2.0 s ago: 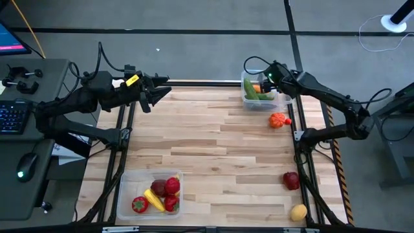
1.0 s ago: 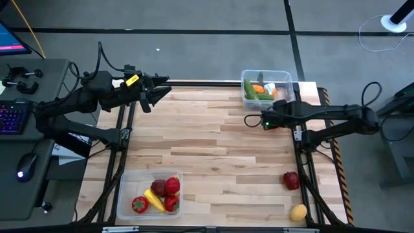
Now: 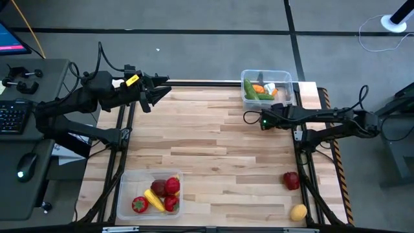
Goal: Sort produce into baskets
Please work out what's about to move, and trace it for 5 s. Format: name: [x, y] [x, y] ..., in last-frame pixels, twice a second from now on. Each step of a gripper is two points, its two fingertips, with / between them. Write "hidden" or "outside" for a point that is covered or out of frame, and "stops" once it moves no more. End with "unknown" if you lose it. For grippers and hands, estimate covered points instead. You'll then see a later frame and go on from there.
small orange pumpkin: hidden hidden [256, 147] [245, 158] [245, 157] hidden hidden hidden [245, 161] [248, 150] [258, 106]
robot's right gripper: [268, 122]/[282, 120] [259, 134]/[271, 128] [253, 155]/[263, 147] [247, 173]/[254, 162] [252, 176]/[258, 164] [246, 173]/[250, 159] [240, 171]/[239, 153] [246, 169]/[244, 152] [242, 167]/[242, 151] [245, 166]/[245, 152] [261, 105]/[272, 93]

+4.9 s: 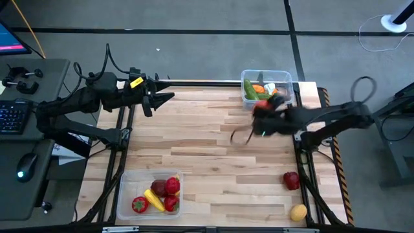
small orange pumpkin: [261, 107] [244, 102] [197, 147] [174, 172] [170, 188] [165, 200] [155, 203] stops
robot's right gripper: [256, 115]/[263, 101] [234, 108]/[243, 100] [188, 158]/[189, 145] [164, 187]/[162, 171] [161, 200]/[159, 184] [164, 203]/[158, 185] [178, 160]/[172, 142] [238, 159]/[236, 144] [274, 179]/[287, 171] [281, 179]/[296, 173] [280, 183]/[295, 176]

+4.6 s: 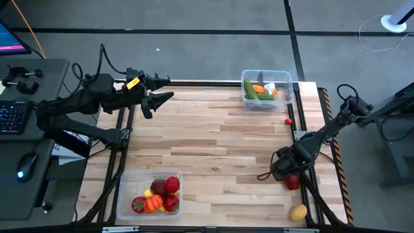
dark red apple: [291, 181] [291, 182] [291, 184] [278, 167] [245, 125] [203, 141] [170, 177] [162, 191] [166, 198] [169, 204] [169, 204]
robot's left gripper: [170, 81]/[173, 92] [170, 82]/[173, 92] [170, 82]/[173, 92] [170, 82]/[173, 92] [171, 84]/[173, 94] [174, 97]/[173, 108] [166, 78]/[171, 84] [167, 79]/[171, 85] [167, 79]/[171, 85] [176, 91]/[180, 100] [192, 113]/[196, 121]
robot's right gripper: [282, 179]/[298, 172] [278, 185]/[293, 178] [282, 189]/[295, 179] [271, 189]/[279, 181] [247, 110]/[258, 103] [196, 148]/[198, 137] [165, 185]/[163, 171] [160, 200]/[157, 184] [163, 205]/[157, 185] [184, 162]/[180, 145] [233, 147]/[234, 132]

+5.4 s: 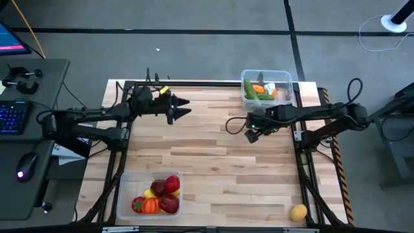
robot's right gripper: [251, 136]/[263, 128] [273, 126]/[287, 118] [283, 129]/[297, 122] [283, 125]/[294, 118] [286, 129]/[287, 129] [287, 132]/[287, 132] [291, 122]/[291, 122] [297, 119]/[297, 119] [291, 118]/[291, 118] [288, 122]/[288, 122] [268, 132]/[268, 132]

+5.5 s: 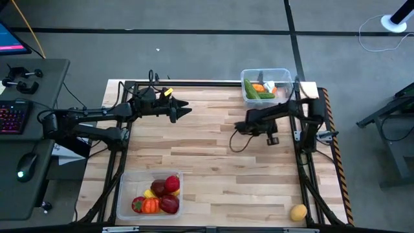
small red cherry tomato: hidden hidden hidden [261, 115] [261, 115] [261, 115] [261, 115] hidden hidden hidden [230, 133]
robot's right gripper: [276, 127]/[276, 127] [277, 116]/[277, 116] [265, 126]/[265, 126] [262, 136]/[262, 136] [261, 138]/[261, 138] [257, 121]/[268, 123] [253, 118]/[266, 119] [255, 114]/[268, 116] [259, 115]/[264, 115] [247, 136]/[250, 135] [227, 131]/[228, 129]

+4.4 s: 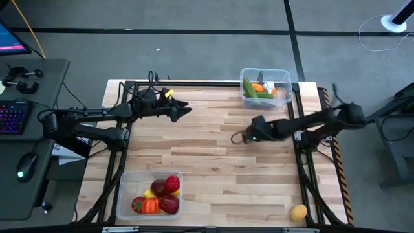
small red cherry tomato: hidden [234, 130] [198, 152] [168, 176] [171, 183] [174, 190] stops
robot's left gripper: [189, 104]/[192, 109] [189, 105]/[192, 110] [190, 110]/[192, 116] [190, 110]/[192, 117] [190, 110]/[192, 116] [190, 108]/[192, 114] [190, 108]/[192, 115] [190, 108]/[192, 115] [190, 108]/[192, 114] [190, 108]/[192, 113] [188, 88]/[186, 92]
robot's right gripper: [250, 132]/[253, 131] [230, 131]/[231, 128] [195, 156]/[195, 152] [165, 184]/[164, 178] [162, 201]/[160, 185] [218, 176]/[219, 160] [270, 214]/[276, 200] [307, 220]/[302, 204] [302, 222]/[294, 208] [300, 211]/[294, 200] [264, 146]/[268, 137]

